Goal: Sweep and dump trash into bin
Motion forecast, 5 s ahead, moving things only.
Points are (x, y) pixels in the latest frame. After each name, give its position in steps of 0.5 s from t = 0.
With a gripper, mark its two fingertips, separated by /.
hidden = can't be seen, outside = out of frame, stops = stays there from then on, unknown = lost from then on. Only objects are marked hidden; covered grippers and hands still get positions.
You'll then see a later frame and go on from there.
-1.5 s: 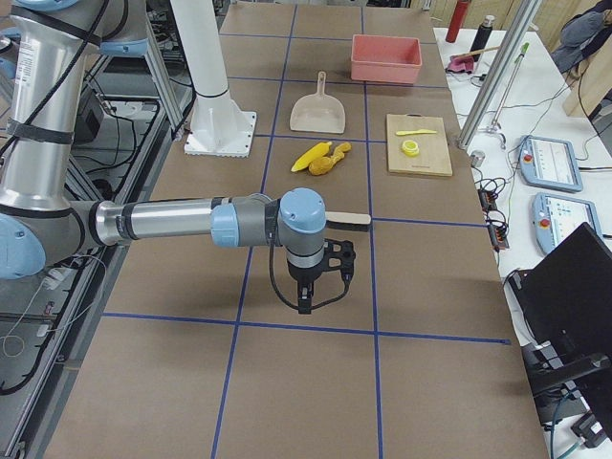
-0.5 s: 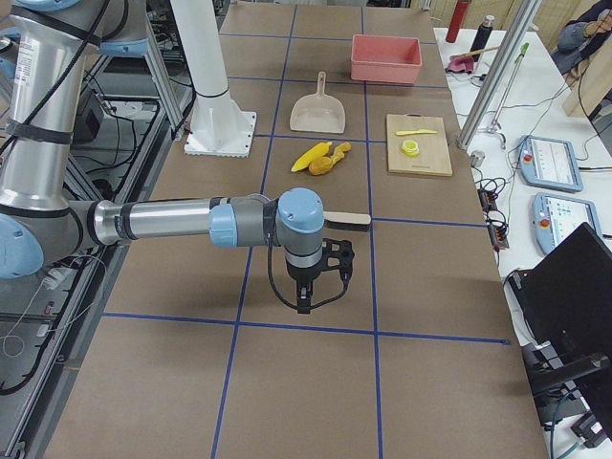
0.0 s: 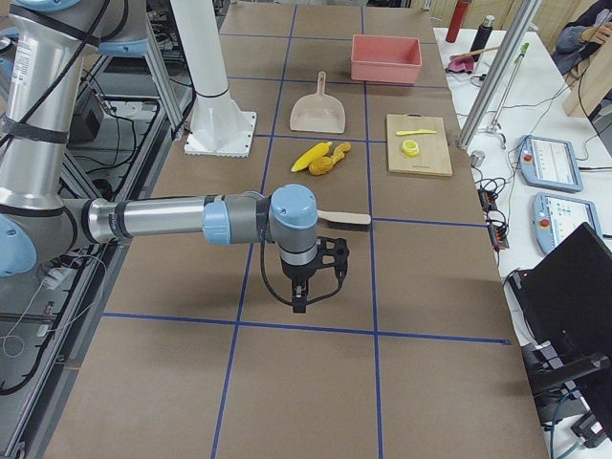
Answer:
beige hand brush with black bristles: (335, 218) (335, 218) (335, 218) (335, 218) (335, 218) (335, 218) (335, 218) (335, 219) (334, 216) (332, 200) (331, 183)
robot's left gripper: outside/(350, 3) outside/(350, 3) outside/(350, 3) outside/(350, 3) outside outside outside outside/(356, 4) (357, 10)/(345, 17) (342, 36)/(325, 42) (332, 56)/(313, 60)
robot's right gripper: (303, 277)/(302, 309) (306, 275)/(306, 307) (308, 256)/(306, 286) (308, 224)/(303, 251) (308, 196)/(304, 221) (309, 194)/(306, 215) (310, 202)/(307, 222) (306, 209)/(303, 223) (305, 210)/(304, 216) (306, 197)/(305, 203) (300, 177)/(299, 183)

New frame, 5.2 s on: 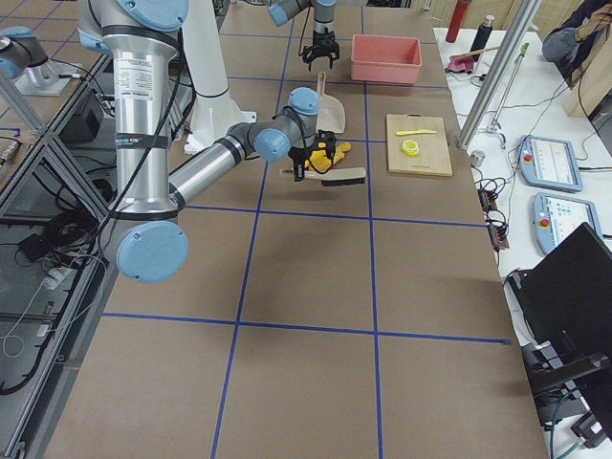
beige hand brush with black bristles: (330, 176) (330, 173) (327, 172) (320, 173) (312, 174) (306, 173) (304, 168) (303, 160) (302, 151) (303, 142) (303, 134)
beige dustpan: (318, 110) (318, 110) (318, 110) (318, 110) (318, 110) (320, 110) (323, 111) (325, 115) (327, 119) stops
yellow toy corn cob: (311, 156) (311, 156) (311, 156) (311, 156) (311, 156) (311, 155) (312, 154) (306, 149) (301, 145) (295, 138) (290, 131)
brown toy potato: (320, 165) (320, 164) (320, 164) (321, 164) (321, 164) (322, 163) (322, 161) (323, 153) (323, 145) (325, 139) (328, 132)
robot's left gripper: (330, 69)/(310, 71) (324, 82)/(305, 82) (324, 82)/(305, 82) (328, 83)/(309, 83) (330, 87)/(311, 87) (327, 89)/(313, 90) (323, 90)/(316, 90) (323, 92)/(316, 92) (326, 98)/(319, 98) stops
robot's right gripper: (297, 174)/(298, 181) (297, 172)/(299, 178) (297, 174)/(298, 181) (289, 169)/(289, 175) (278, 168)/(277, 175) (274, 168)/(273, 174) (273, 162)/(273, 168) (277, 155)/(276, 161) (275, 145)/(274, 151) (275, 131)/(274, 137) (275, 124)/(275, 130)

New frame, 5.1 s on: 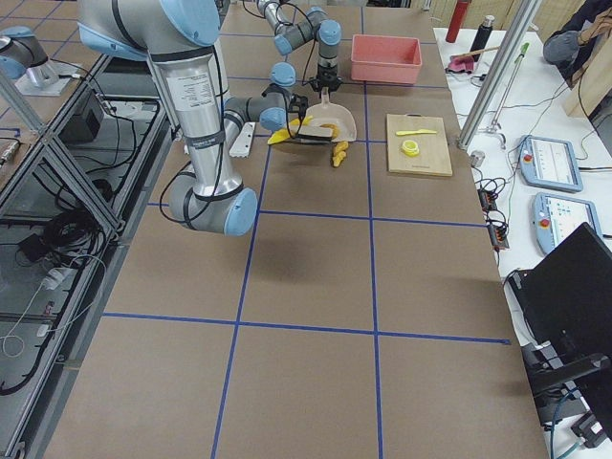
beige hand brush with black bristles: (303, 132) (307, 130) (311, 130) (319, 137) (327, 144) (332, 152) (331, 159) (330, 166) (325, 160) (318, 151) (315, 143)
yellow toy corn cob: (289, 130) (286, 130) (284, 129) (277, 123) (270, 118) (265, 114) stops
robot's left gripper: (327, 99)/(320, 99) (327, 99)/(319, 99) (326, 98)/(319, 97) (325, 95)/(318, 95) (326, 93)/(319, 93) (328, 91)/(321, 90) (329, 89)/(322, 89) (329, 86)/(322, 86) (331, 87)/(324, 86) (333, 91)/(326, 90) (334, 92)/(327, 92)
robot's right gripper: (276, 124)/(276, 130) (287, 124)/(286, 130) (280, 117)/(278, 123) (272, 117)/(269, 123) (290, 136)/(289, 142) (305, 155)/(306, 160) (311, 168)/(313, 174) (302, 167)/(303, 172) (291, 158)/(291, 164) (284, 146)/(284, 152) (286, 139)/(286, 144)

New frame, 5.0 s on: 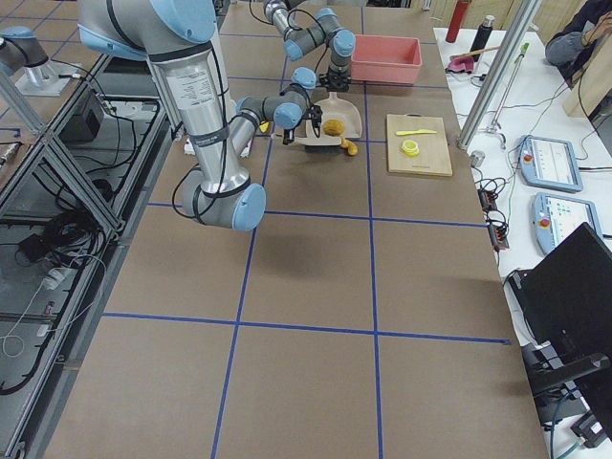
beige hand brush with black bristles: (313, 142) (336, 143) (338, 145) (338, 147) (338, 148) (333, 145) (329, 142) (334, 144) (345, 147) (356, 151) (345, 149)
robot's right gripper: (285, 139)/(285, 144) (308, 139)/(308, 145) (323, 151)/(324, 157) (319, 152)/(320, 157) (310, 148)/(311, 153) (307, 144)/(308, 149) (300, 140)/(300, 145) (299, 136)/(299, 141) (301, 132)/(301, 137) (326, 150)/(327, 155) (325, 155)/(326, 160)

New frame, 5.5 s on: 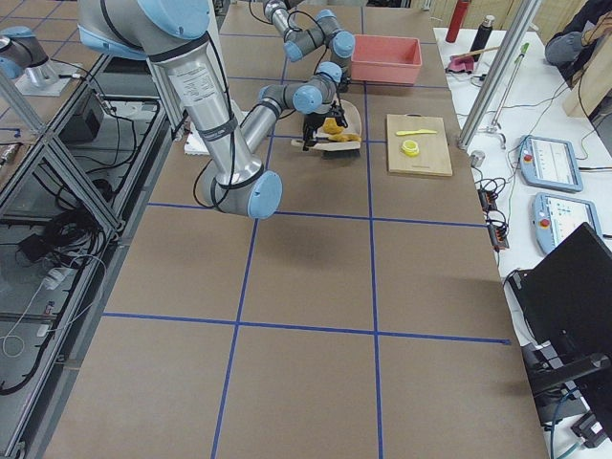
beige hand brush with black bristles: (332, 146) (326, 137) (319, 127) (315, 119) (318, 117) (320, 118) (322, 120) (322, 121) (313, 114) (304, 106) (303, 100)
beige dustpan: (334, 118) (334, 117) (334, 117) (333, 117) (332, 116) (331, 115) (329, 113) (326, 109) (321, 95) (315, 81) (311, 72)
brown toy potato: (333, 126) (332, 122) (332, 119) (332, 115) (330, 114) (329, 112) (327, 110) (325, 106) (320, 93) (314, 79) (311, 70)
tan toy ginger root: (344, 138) (344, 134) (344, 130) (344, 127) (345, 125) (344, 123) (342, 120) (339, 116) (333, 102) (327, 88) (323, 78)
robot's left gripper: (334, 93)/(327, 93) (333, 93)/(327, 93) (333, 93)/(327, 93) (333, 93)/(326, 93) (333, 94)/(326, 94) (333, 93)/(326, 93) (332, 92)/(325, 92) (331, 90)/(323, 90) (324, 74)/(317, 74) (315, 60)/(308, 60) (309, 54)/(302, 54)
robot's right gripper: (304, 146)/(305, 151) (295, 134)/(296, 139) (290, 121)/(291, 125) (286, 115)/(286, 119) (288, 112)/(288, 116) (298, 119)/(298, 123) (305, 119)/(304, 123) (293, 111)/(291, 116) (283, 104)/(281, 108) (271, 95)/(270, 100) (276, 106)/(278, 111)

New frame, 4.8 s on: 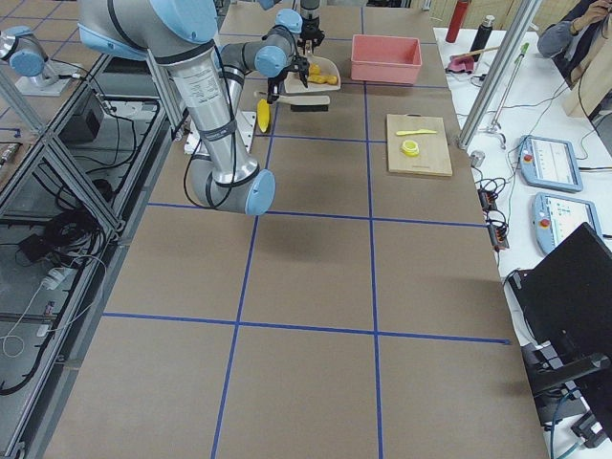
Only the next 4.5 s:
beige hand brush with black bristles: (298, 101) (311, 98) (311, 98) (301, 99) (290, 100) (270, 102) (258, 105) (258, 108) stops
beige dustpan: (312, 73) (310, 70) (309, 68) (306, 68) (301, 69) (295, 70) (291, 70) (288, 71) (286, 72) (284, 74)
brown toy potato: (311, 71) (310, 68) (309, 66) (306, 66) (300, 67) (292, 67) (287, 68) (285, 69) stops
tan toy ginger root: (323, 79) (323, 77) (322, 75) (318, 75) (313, 76) (306, 77) (301, 77) (299, 78) (296, 78) (294, 80)
robot's left gripper: (311, 55)/(304, 55) (306, 52)/(299, 52) (304, 51)/(297, 52) (302, 51)/(295, 52) (296, 55)/(289, 55) (290, 55)/(283, 55) (285, 54)/(278, 54) stops
robot's right gripper: (269, 98)/(270, 104) (290, 114)/(295, 118) (298, 122)/(304, 124) (304, 124)/(311, 123) (301, 120)/(307, 119) (282, 121)/(288, 119) (271, 121)/(276, 119) (273, 123)/(277, 121) stops

